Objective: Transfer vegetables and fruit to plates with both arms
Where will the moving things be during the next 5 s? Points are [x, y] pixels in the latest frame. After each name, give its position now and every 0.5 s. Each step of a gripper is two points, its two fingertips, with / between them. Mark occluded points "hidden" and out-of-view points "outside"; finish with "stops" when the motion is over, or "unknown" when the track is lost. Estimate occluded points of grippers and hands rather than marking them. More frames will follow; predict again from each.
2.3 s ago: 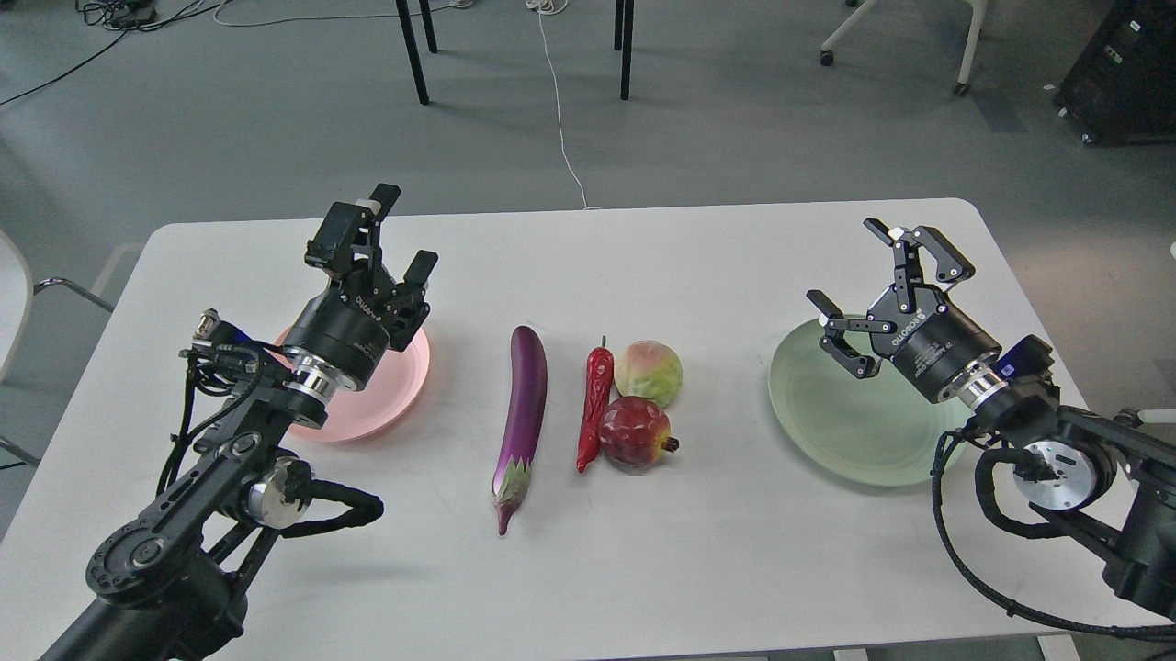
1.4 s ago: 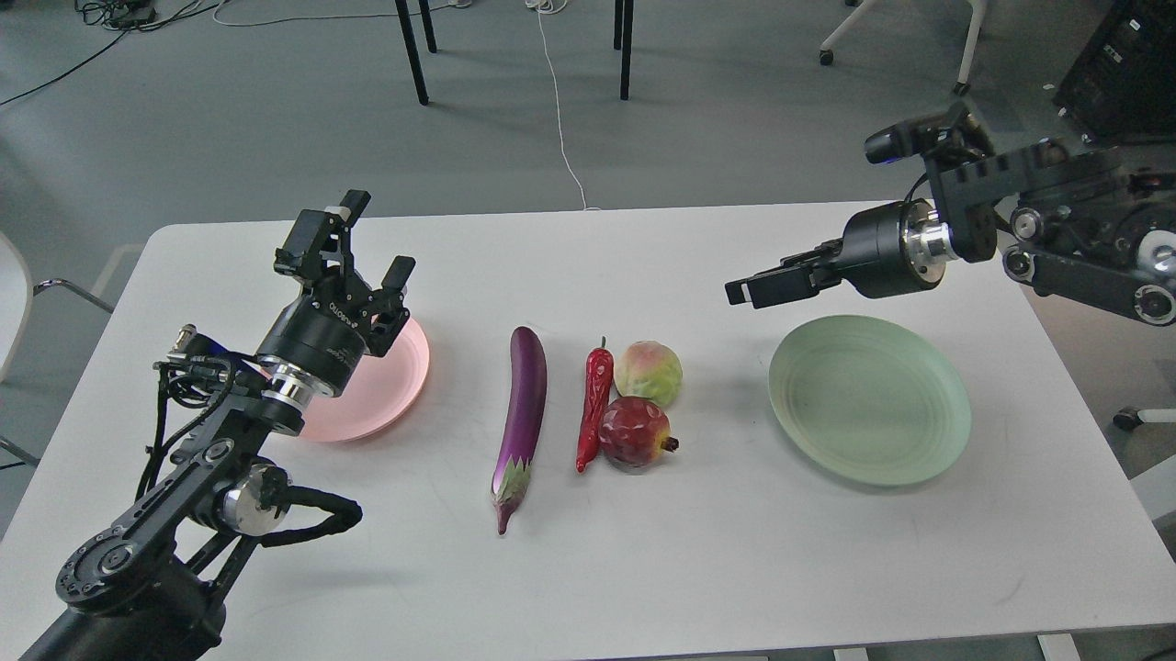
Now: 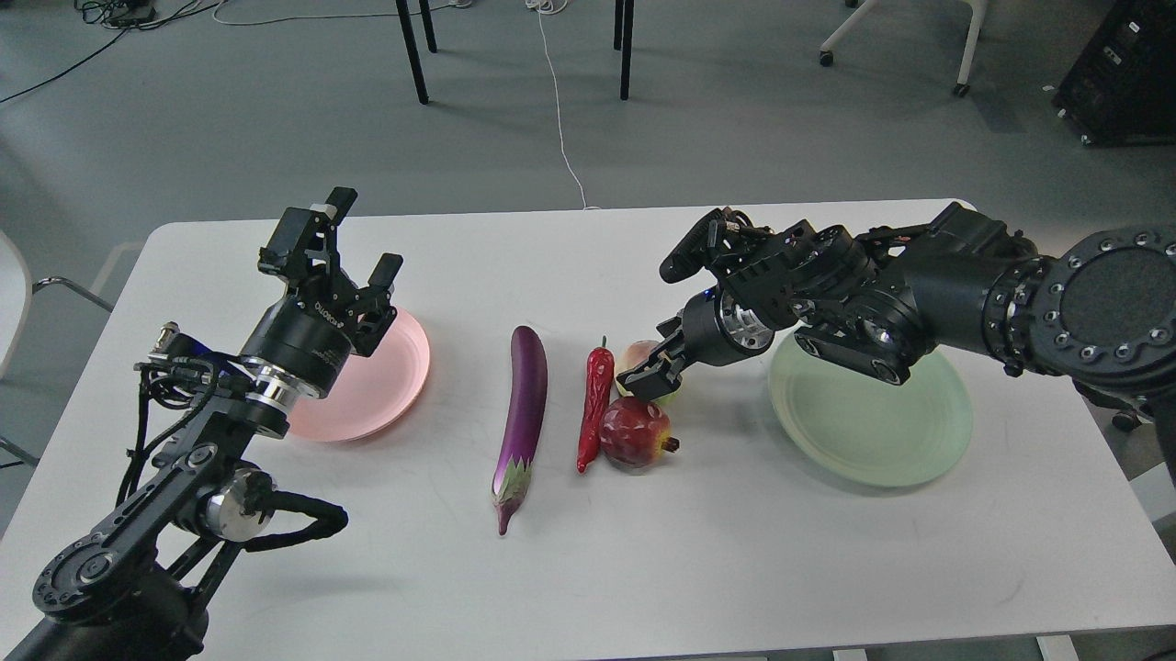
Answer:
green-pink peach: [649, 373] [670, 333] [784, 312] [876, 338] [885, 350] [886, 349] [886, 349] hidden hidden hidden hidden
robot's left gripper: [355, 193]/[401, 254] [351, 191]/[398, 252] [349, 187]/[397, 248] [352, 186]/[399, 248] [352, 186]/[399, 248] [349, 187]/[397, 249] [344, 186]/[392, 248] [344, 186]/[392, 247] [339, 188]/[387, 249] [331, 189]/[380, 250] [326, 188]/[374, 249]
robot's right gripper: [625, 380]/[654, 345] [629, 371]/[648, 349] [805, 284]/[828, 263] [868, 354]/[910, 322] [812, 312]/[859, 269] [641, 387]/[677, 332] [606, 405]/[640, 349] [599, 423]/[637, 373] [608, 433]/[645, 383] [615, 440]/[651, 392] [621, 430]/[643, 403]

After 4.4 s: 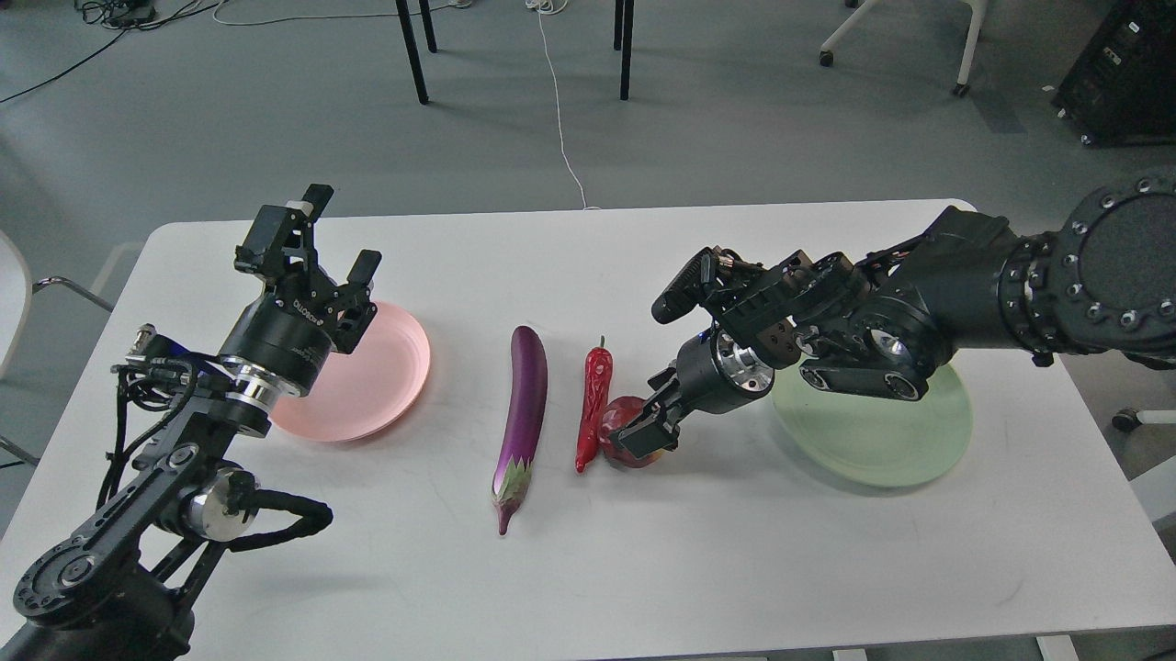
dark red pomegranate: [632, 432] [629, 420] [634, 392] [727, 399] [821, 405] [855, 416] [860, 418] stops
robot's left gripper: [331, 190]/[380, 250] [326, 188]/[374, 249] [322, 186]/[371, 247] [324, 181]/[374, 242] [333, 183]/[382, 245] [314, 158]/[370, 218] [484, 174]/[490, 219] [632, 354]/[585, 309] [634, 394]/[586, 348] [621, 412]/[574, 367] [619, 419]/[572, 375]
robot's right gripper: [615, 441]/[652, 393] [621, 430]/[644, 402] [605, 388]/[626, 357] [781, 348]/[800, 314] [836, 408]/[873, 359] [783, 334]/[834, 309] [871, 145]/[831, 225] [1050, 173]/[982, 247] [1073, 189]/[1005, 262] [1070, 199]/[1004, 271] [1068, 208]/[1002, 279]

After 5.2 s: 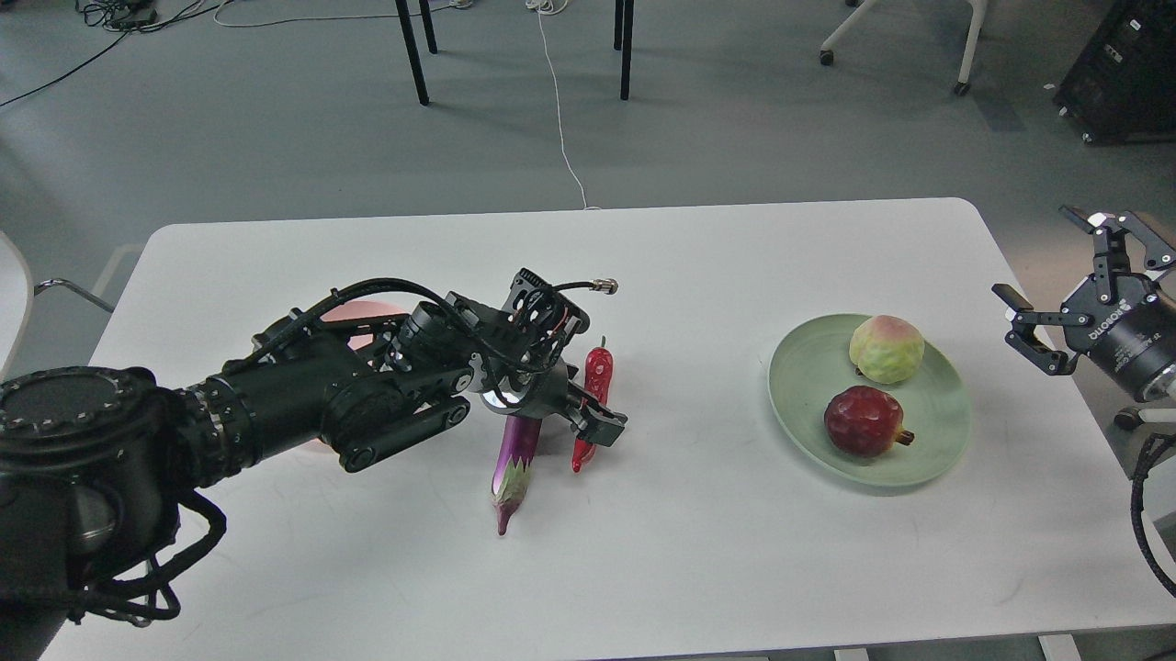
red chili pepper: [594, 404] [594, 398] [614, 322] [441, 323] [341, 364] [316, 375] hidden hidden hidden hidden hidden
long purple eggplant: [522, 424] [517, 424] [521, 426] [522, 426] [522, 426] [522, 426] [522, 426] [522, 426] [522, 426] [522, 426] [511, 403]
robot's left gripper: [616, 423]/[574, 384] [602, 403]/[595, 397] [681, 337]/[672, 332] [447, 311]/[435, 310] [351, 352]/[310, 353] [422, 302]/[364, 299] [552, 361]/[493, 346] [541, 384]/[483, 370] [546, 402]/[488, 388] [531, 410]/[508, 404] [525, 397]/[510, 393]
robot's right gripper: [1068, 208]/[1002, 280] [1067, 212]/[1002, 283] [1063, 214]/[998, 285] [1060, 215]/[996, 286] [1057, 217]/[993, 288] [1056, 216]/[992, 287] [1059, 229]/[997, 300] stops

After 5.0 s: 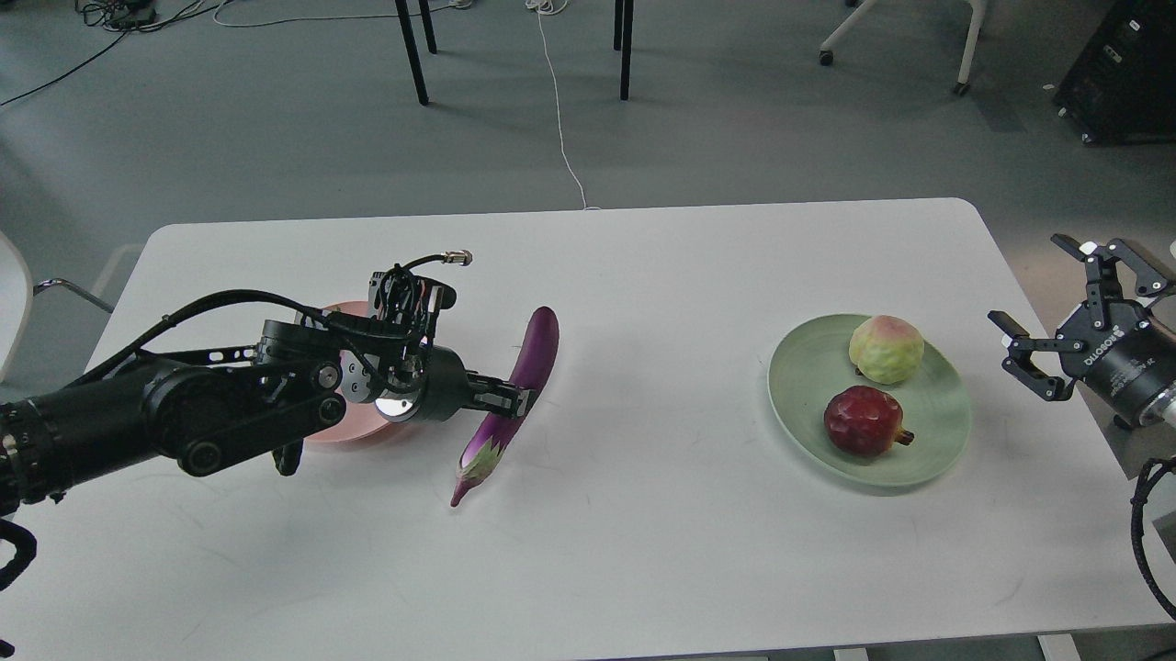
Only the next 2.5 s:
long purple eggplant: [511, 402] [406, 332] [375, 385] stops
robot's left gripper: [525, 396]/[510, 391] [420, 329]/[402, 326] [394, 366]/[336, 358] [435, 287]/[377, 284] [458, 132]/[458, 197] [376, 125]/[420, 194]
robot's right gripper: [1059, 237]/[997, 307] [1055, 239]/[994, 309] [1053, 242]/[992, 312] [1048, 245]/[987, 314] [1053, 202]/[987, 273] [990, 161]/[921, 232]

